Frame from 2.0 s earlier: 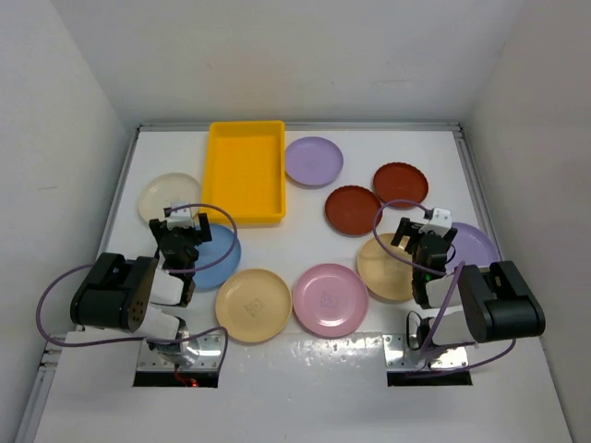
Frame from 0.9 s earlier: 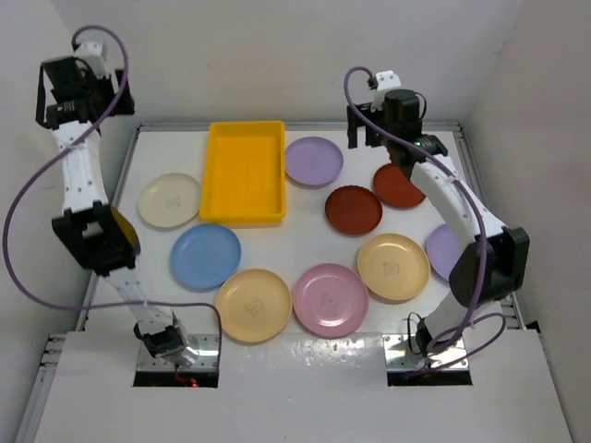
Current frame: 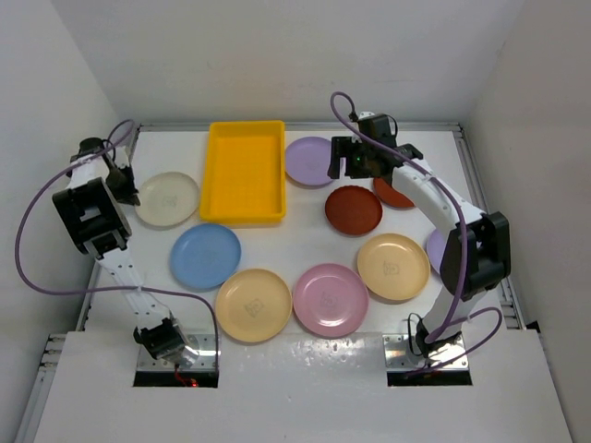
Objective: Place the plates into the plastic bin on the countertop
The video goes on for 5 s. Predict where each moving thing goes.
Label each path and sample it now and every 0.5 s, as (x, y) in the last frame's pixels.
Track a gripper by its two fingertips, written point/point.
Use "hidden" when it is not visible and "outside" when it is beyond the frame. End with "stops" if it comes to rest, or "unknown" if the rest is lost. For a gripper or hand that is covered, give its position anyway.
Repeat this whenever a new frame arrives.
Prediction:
cream plate: (167, 199) (136, 130) (234, 136) (242, 166) (244, 172) stops
purple plate: (314, 161) (314, 161) (314, 161) (314, 159) (314, 154) (272, 125) (245, 147) (244, 167) (243, 171) stops
robot's left gripper: (139, 204)/(139, 204) (101, 123)/(101, 123) (214, 140)/(214, 140) (214, 160)/(219, 160) (205, 152)/(218, 153) (154, 140)/(170, 139) (156, 160)/(171, 159) (156, 162)/(171, 161) (160, 175)/(177, 178) (172, 237)/(187, 242) (176, 246)/(176, 246)
robot's right gripper: (330, 173)/(356, 172) (329, 174)/(355, 174) (336, 154)/(353, 159) (339, 153)/(348, 157) (343, 158)/(344, 158) (334, 103)/(335, 103) (274, 146)/(274, 146) (272, 155)/(276, 155) (265, 156)/(276, 155) (278, 123)/(294, 121) (292, 148)/(308, 147)

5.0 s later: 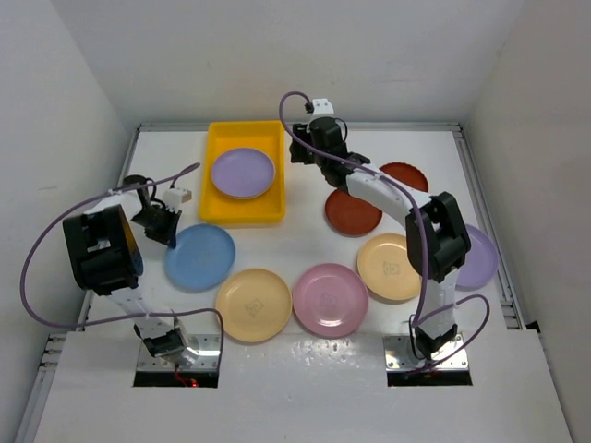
blue plate: (199, 257) (156, 249) (130, 179) (231, 148) (237, 160) (244, 170) stops
robot's left gripper: (175, 247)/(175, 247) (135, 225)/(135, 225) (102, 159)/(102, 159) (208, 131)/(208, 131) (211, 152)/(211, 152) (216, 155)/(224, 158) (245, 184)/(248, 187) (241, 189)/(245, 192) (247, 167)/(254, 174) (250, 251)/(253, 267) (248, 278)/(248, 278)
robot's right gripper: (293, 147)/(309, 145) (295, 130)/(311, 129) (305, 133)/(321, 132) (315, 143)/(332, 143) (317, 147)/(334, 147) (314, 149)/(332, 149) (315, 153)/(333, 153) (316, 153)/(335, 153) (325, 160)/(348, 159) (333, 185)/(357, 182) (339, 196)/(363, 194)

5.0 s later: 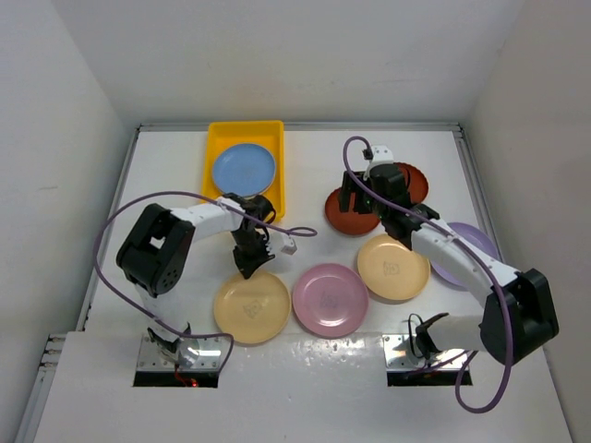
tan plate: (252, 306) (263, 238) (241, 160) (240, 159) (243, 167) stops
pink plate: (331, 300) (333, 300) (333, 300) (333, 300) (333, 300) (333, 300) (320, 296) (280, 233) (253, 162) (239, 153) (239, 165)
robot's left gripper: (248, 278)/(248, 278) (259, 214)/(259, 214) (214, 142)/(214, 142) (214, 153)/(214, 153) (214, 163)/(223, 165) (206, 153)/(218, 157) (197, 147)/(210, 151) (187, 151)/(200, 154) (162, 155)/(177, 157) (166, 160)/(179, 161) (166, 160)/(180, 162)
robot's right gripper: (339, 196)/(363, 194) (338, 193)/(363, 191) (330, 173)/(354, 173) (326, 173)/(349, 173) (325, 173)/(348, 173) (330, 239)/(350, 228) (334, 270)/(336, 268) (308, 215)/(308, 215) (280, 149)/(280, 150) (268, 158)/(269, 159) (266, 159)/(273, 160)

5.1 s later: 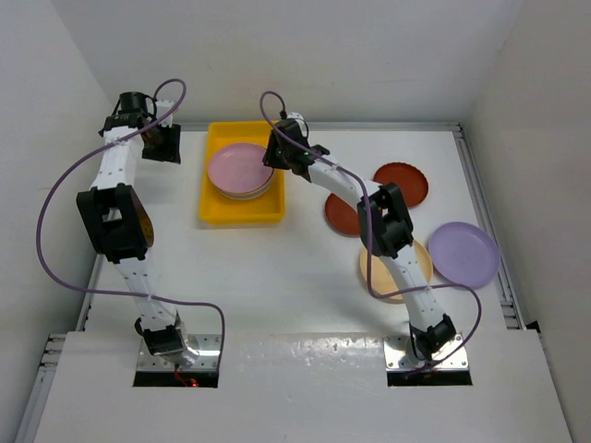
tan plate: (396, 266) (396, 266) (396, 266) (396, 266) (395, 264) (394, 263) (378, 254) (342, 225) (311, 196) (302, 180) (269, 166)
dark red plate: (354, 210) (354, 210) (354, 210) (354, 210) (354, 210) (354, 210) (348, 201) stops
robot's left gripper: (166, 160)/(180, 162) (172, 159)/(186, 161) (200, 153)/(215, 158) (310, 186)/(320, 199) (277, 169)/(289, 181) (267, 164)/(280, 176) (261, 163)/(274, 174) (262, 163)/(275, 174) (272, 165)/(286, 179) (280, 173)/(280, 173) (232, 147)/(232, 147)
robot's right gripper: (265, 160)/(272, 161) (272, 162)/(290, 163) (385, 176)/(409, 191) (415, 213)/(436, 228) (402, 223)/(426, 227) (400, 236)/(417, 233) (399, 243)/(402, 242) (381, 247)/(382, 247) (342, 195)/(342, 195) (337, 189)/(337, 189) (324, 178)/(332, 181)

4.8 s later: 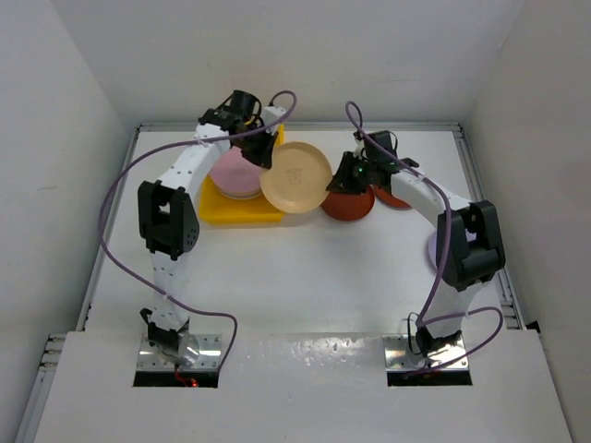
tan plate: (295, 177) (230, 149) (241, 165) stops
purple plate: (464, 254) (464, 254) (464, 254) (464, 254) (464, 254) (463, 247) (475, 197) (364, 185) (293, 176) (266, 174) (230, 151)
robot's left gripper: (270, 166)/(270, 166) (204, 150)/(204, 150) (203, 162)/(216, 163) (202, 159)/(216, 161) (200, 147)/(215, 150) (200, 147)/(216, 151) (207, 148)/(223, 151) (220, 143)/(236, 148) (237, 148)/(252, 155) (245, 158)/(245, 158) (207, 140)/(207, 140)
robot's right gripper: (328, 189)/(333, 190) (327, 182)/(335, 184) (329, 184)/(338, 187) (390, 189)/(406, 201) (462, 268)/(467, 294) (468, 272)/(468, 277) (487, 231)/(487, 231) (395, 199)/(395, 200) (305, 164)/(306, 164) (300, 173)/(301, 173) (294, 159)/(312, 162)

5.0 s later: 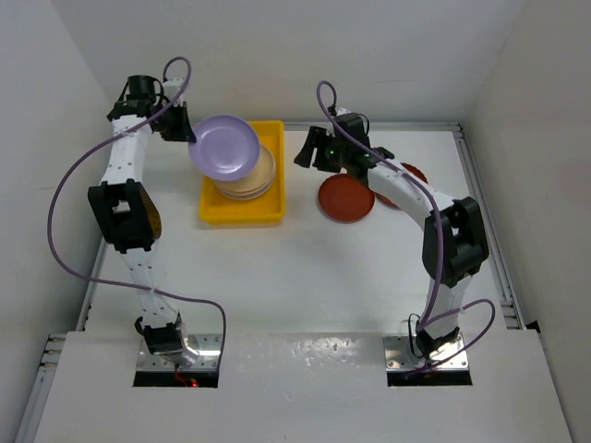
purple plate: (224, 148) (236, 163) (240, 162) stops
dark red plate: (346, 197) (346, 197) (346, 197) (345, 197) (338, 190) (275, 108) (244, 153) (240, 163) stops
robot's left gripper: (199, 140)/(199, 140) (210, 157)/(210, 157) (211, 157)/(220, 158) (210, 155)/(221, 157) (202, 134)/(218, 138) (185, 144)/(201, 147) (180, 148)/(195, 150) (180, 148)/(196, 150) (180, 148)/(196, 150) (179, 145)/(195, 146) (179, 135)/(199, 139)
robot's right gripper: (297, 160)/(315, 163) (327, 170)/(345, 175) (354, 184)/(371, 192) (364, 206)/(376, 213) (367, 207)/(367, 207) (301, 117)/(301, 117) (269, 160)/(270, 161) (266, 161)/(274, 163) (372, 152)/(380, 157) (420, 192)/(430, 202) (413, 191)/(414, 191)

